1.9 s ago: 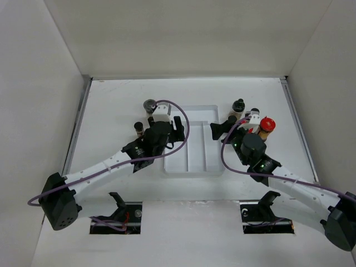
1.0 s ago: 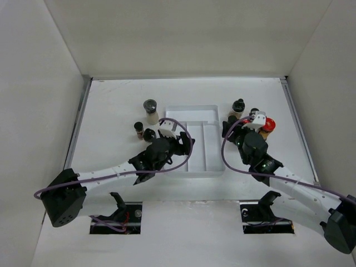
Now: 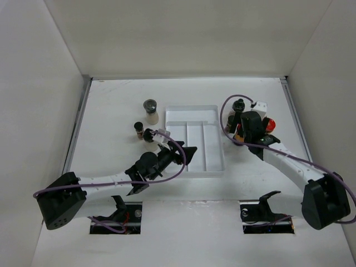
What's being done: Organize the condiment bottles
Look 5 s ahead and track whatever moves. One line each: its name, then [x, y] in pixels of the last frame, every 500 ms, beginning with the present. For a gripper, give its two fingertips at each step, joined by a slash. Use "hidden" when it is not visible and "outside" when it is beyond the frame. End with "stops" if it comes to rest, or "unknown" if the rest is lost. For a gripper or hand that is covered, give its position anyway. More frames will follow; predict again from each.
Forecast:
red-lidded sauce jar: [241, 135] [241, 135] [238, 136] [202, 110] [188, 109] [179, 109] [175, 110] stops
robot's right gripper: [235, 125]/[254, 129] [236, 127]/[250, 130] [233, 127]/[248, 128] [197, 104]/[211, 104] [183, 104]/[197, 103] [172, 106]/[185, 104] [173, 98]/[190, 97] [259, 109]/[272, 117] [257, 123]/[274, 131] [259, 121]/[274, 129] [258, 123]/[271, 130]

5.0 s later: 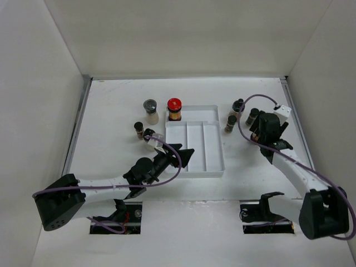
red-lidded sauce jar with tab: [260, 131] [232, 122] [195, 106] stops
black-capped bottle of beige seasoning: [237, 110] [237, 110] [237, 110] [237, 110] [237, 110] [237, 110] hidden hidden [229, 96] [214, 104] [209, 109]
robot's right gripper: [258, 123]/[271, 130] [226, 107]/[241, 109] [190, 98]/[204, 98] [188, 102]/[201, 102] [186, 100]/[203, 101] [225, 91]/[231, 92] [232, 104]/[247, 106] [232, 104]/[245, 106] [234, 99]/[246, 101] [209, 96]/[221, 97] [205, 105]/[217, 106]

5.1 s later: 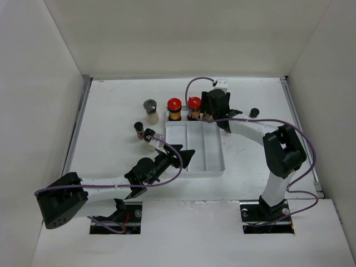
small black-capped spice jar: hidden [230, 124] [230, 124] [230, 124] hidden [211, 126] stops
small black-capped spice jar: [253, 117] [253, 117] [253, 117] [253, 117] [253, 117] [253, 117] [253, 117] [253, 117] [253, 117] [249, 118] [220, 131]
robot's right gripper: [204, 105]/[219, 105] [223, 101]/[231, 102] [227, 116]/[239, 117] [230, 116]/[238, 117] [216, 113]/[225, 114] [208, 120]/[219, 120] [222, 109]/[232, 110] [250, 111]/[264, 117] [251, 107]/[262, 111] [250, 109]/[259, 112] [218, 124]/[226, 125]

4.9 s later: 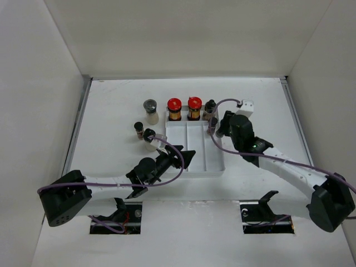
small black-capped spice jar: [221, 130] [214, 140] stops
black-capped bottle of white seasoning: [150, 140] [150, 140] [150, 140] [150, 140] [150, 140] [150, 140] [150, 140] hidden hidden [176, 127] [176, 127]
robot's left gripper: [183, 146]/[195, 151] [183, 146]/[195, 150] [182, 143]/[193, 147] [159, 114]/[171, 112] [142, 127]/[159, 124] [141, 136]/[157, 135] [144, 135]/[156, 134] [163, 123]/[177, 124] [168, 124]/[181, 126] [169, 120]/[185, 121] [144, 107]/[162, 104]
robot's right gripper: [222, 121]/[231, 122] [211, 131]/[220, 131] [212, 124]/[226, 125] [223, 122]/[229, 123] [215, 126]/[228, 128] stops

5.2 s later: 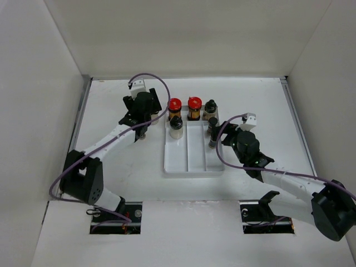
grey-topped salt grinder: [151, 112] [151, 112] [151, 112] hidden hidden hidden [195, 125] stops
robot's left gripper: [138, 106]/[155, 102] [143, 106]/[158, 102] [144, 108]/[156, 106] [161, 99]/[176, 98] [188, 113]/[202, 116] [191, 118]/[204, 121] [190, 114]/[207, 117] [164, 106]/[182, 105] [129, 129]/[142, 124] [133, 129]/[142, 125] [137, 127]/[145, 124]
robot's right gripper: [213, 127]/[227, 129] [212, 128]/[227, 130] [212, 128]/[227, 130] [214, 125]/[229, 128] [218, 124]/[233, 128] [219, 124]/[233, 128] [218, 124]/[233, 128] [222, 125]/[230, 127] [221, 125]/[231, 127] stops

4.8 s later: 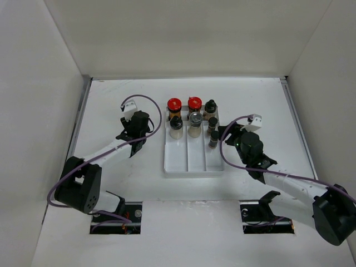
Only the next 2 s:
robot's left gripper: [134, 127]/[142, 124] [149, 129]/[158, 127] [167, 140]/[176, 141] [171, 137]/[182, 139] [162, 126]/[184, 128]

